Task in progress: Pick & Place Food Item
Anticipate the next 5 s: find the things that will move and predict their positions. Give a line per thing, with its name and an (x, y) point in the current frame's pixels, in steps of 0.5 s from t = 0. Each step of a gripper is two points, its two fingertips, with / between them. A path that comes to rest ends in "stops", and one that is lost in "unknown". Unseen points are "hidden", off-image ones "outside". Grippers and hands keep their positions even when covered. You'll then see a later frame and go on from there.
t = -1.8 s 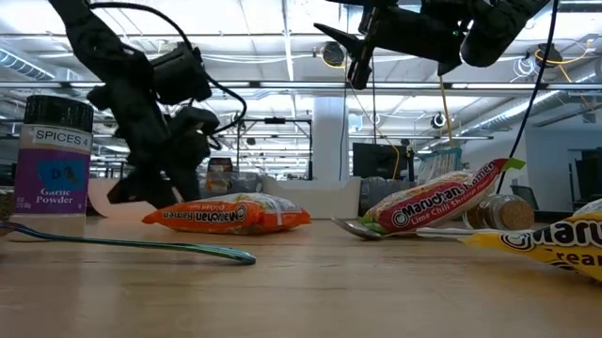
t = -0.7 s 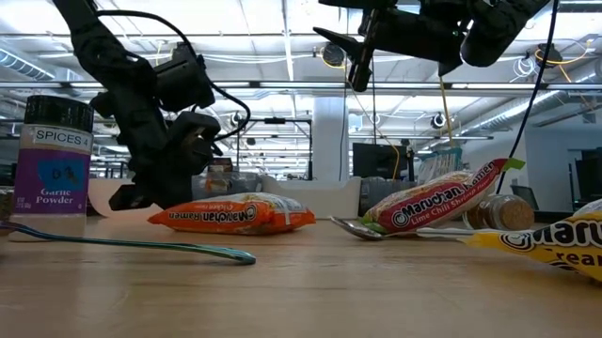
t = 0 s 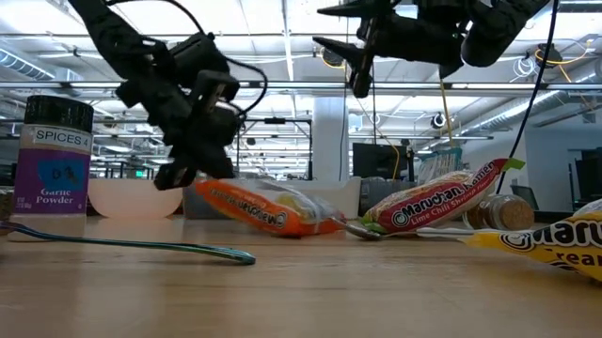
orange ramen packet: (270, 207) (283, 192) (287, 184) (285, 183) (284, 183) (284, 182) (282, 182) (280, 180) (278, 178) stops
robot's left gripper: (232, 177)/(232, 177) (258, 141)/(258, 141) (262, 131)/(262, 131) (259, 128)/(259, 128) (259, 126)/(259, 126) (259, 127)/(259, 126) (260, 127)/(260, 127) (266, 126)/(270, 112) (271, 124)/(277, 95) (259, 135)/(265, 111) (247, 145)/(254, 120)
robot's right gripper: (317, 16)/(313, 40) (336, 72)/(332, 93) (318, 103)/(315, 123) (289, 127)/(287, 147) (287, 144)/(287, 161) (290, 136)/(288, 154) (290, 143)/(290, 144) (290, 143)/(290, 143) (288, 141)/(288, 141) stops

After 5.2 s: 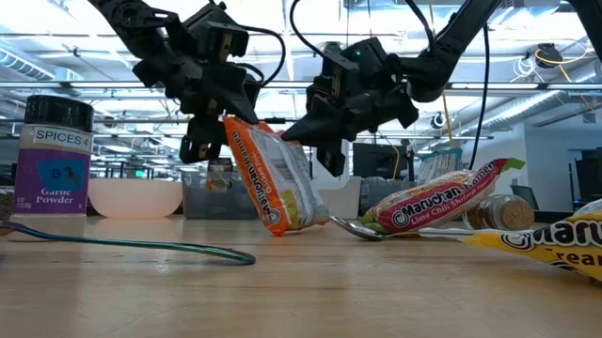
orange ramen packet: (276, 177) (274, 175) (272, 167) (271, 131) (273, 99) (293, 86) (312, 74) (318, 73) (320, 74) (324, 78) (333, 86)
robot's left gripper: (245, 147)/(252, 124) (246, 148)/(247, 143) (251, 132)/(252, 131) (263, 90)/(263, 90) (258, 60)/(258, 60) (283, 45)/(283, 45) (298, 34)/(298, 34) (298, 39)/(298, 39) (300, 39)/(300, 38) (298, 45)/(299, 31) (273, 24)/(275, 6)
robot's right gripper: (282, 139)/(282, 139) (282, 138)/(282, 138) (282, 137)/(282, 137) (296, 58)/(293, 75) (321, 7)/(314, 28) (321, 8)/(312, 25) (313, 24)/(306, 38) (315, 29)/(310, 40) (312, 34)/(311, 34) (313, 41)/(313, 41) (320, 62)/(320, 62)

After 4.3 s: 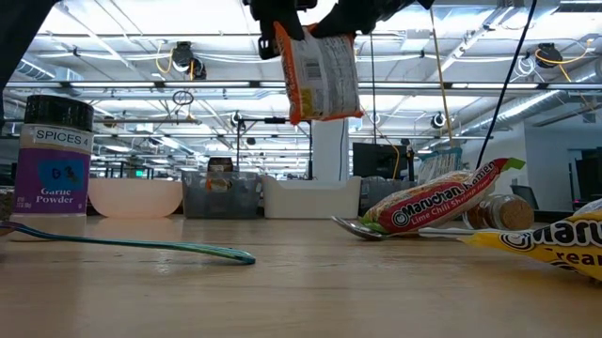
orange ramen packet: (321, 74) (330, 83) (338, 91) (347, 100) (377, 117) (407, 134) (422, 146) (421, 154) (420, 161) (421, 167) (421, 175)
robot's left gripper: (300, 45)/(300, 38) (287, 35)/(289, 15) (255, 16)/(258, 1) (262, 26)/(267, 13) (279, 30)/(281, 12) (293, 17)/outside stops
robot's right gripper: (312, 34)/(312, 34) (317, 54)/(317, 54) (325, 75)/(325, 75) (343, 70)/(343, 70) (394, 76)/(394, 76) (414, 106)/(414, 106) (424, 118)/(424, 118) (424, 128)/(424, 128) (418, 133)/(418, 133) (423, 144)/(423, 144) (428, 150)/(428, 150)

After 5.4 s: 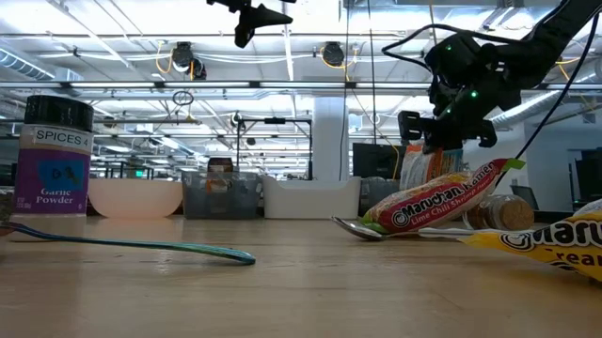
robot's left gripper: (293, 20)/outside (293, 20)/(295, 0) (293, 21)/(296, 2) (293, 21)/(296, 2) (293, 21)/(296, 2) (293, 21)/(296, 2) (278, 29)/(281, 11) (234, 26)/(235, 9) (205, 55)/(202, 33) (174, 87)/(169, 64) (220, 80)/(225, 58)
robot's right gripper: (424, 151)/(424, 151) (424, 152)/(424, 152) (425, 157)/(425, 157) (425, 158)/(425, 158) (422, 158)/(427, 158) (415, 149)/(426, 149) (417, 117)/(427, 118) (379, 47)/(382, 58) (347, 45)/(348, 58) (333, 31)/(333, 46) (334, 2)/(330, 20)

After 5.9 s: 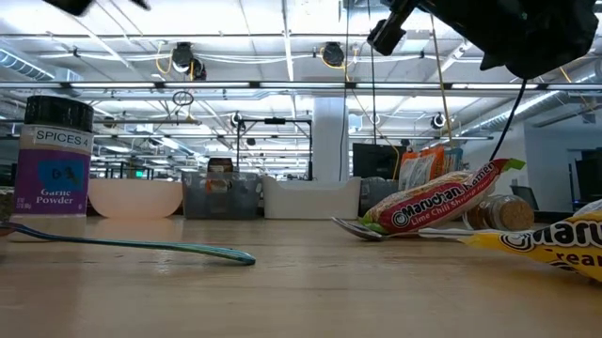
white-capped spice jar: (6, 207) (6, 207) (6, 207) (6, 207) (6, 207) (6, 207) (6, 207) (6, 207) (6, 207) (6, 207) (12, 185)
robot's left gripper: (139, 3)/outside outside outside/(8, 9) outside outside outside (18, 140)/outside outside outside outside outside
robot's right gripper: outside outside outside outside outside/(330, 17) (334, 7)/(330, 24) stops

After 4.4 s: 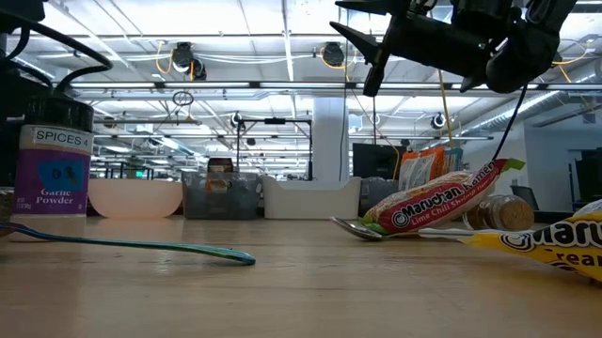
white-capped spice jar: (6, 207) (10, 190) (36, 150) (131, 68) (215, 23) (251, 19) (267, 9) stops
robot's left gripper: outside outside (23, 155)/outside (142, 77)/(138, 62) (222, 34)/(226, 8) (253, 32)/(257, 2) (271, 21)/outside (271, 21)/outside (272, 21)/outside (272, 20)/outside (272, 33)/outside
robot's right gripper: (334, 7)/(330, 24) (334, 7)/(330, 24) (337, 0)/(332, 17) outside outside outside/(280, 15) outside/(282, 20) outside/(280, 8) outside/(280, 5) stops

